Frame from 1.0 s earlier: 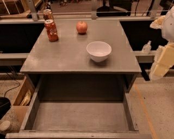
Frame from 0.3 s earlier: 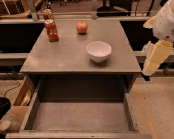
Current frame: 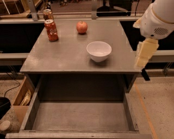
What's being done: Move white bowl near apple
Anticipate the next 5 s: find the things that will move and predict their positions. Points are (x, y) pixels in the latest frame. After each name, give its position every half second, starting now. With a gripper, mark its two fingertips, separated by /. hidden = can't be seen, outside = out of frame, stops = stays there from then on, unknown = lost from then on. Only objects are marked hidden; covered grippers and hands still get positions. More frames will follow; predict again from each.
white bowl: (99, 52) (99, 52) (99, 52) (99, 52) (99, 52) (101, 53) (100, 57) (101, 55) (105, 50) (106, 39) (108, 28)
robot gripper with yellow fingers: (134, 26)/(138, 68) (121, 31)/(127, 71) (108, 37)/(115, 75) (102, 44)/(109, 78) (98, 53)/(105, 79) (100, 57)/(102, 73) (100, 61)/(101, 68) (101, 59)/(101, 67) (104, 53)/(104, 60) (106, 42)/(106, 48) (108, 31)/(108, 37)

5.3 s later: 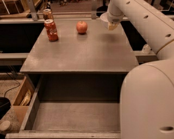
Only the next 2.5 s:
white bowl: (109, 21) (104, 21) (99, 25) (98, 26) stops
robot gripper with yellow fingers: (109, 24)/(110, 29) (103, 24)/(103, 30) (98, 27)/(98, 32) (98, 30)/(98, 35) (97, 31)/(98, 37) (97, 31)/(98, 37)

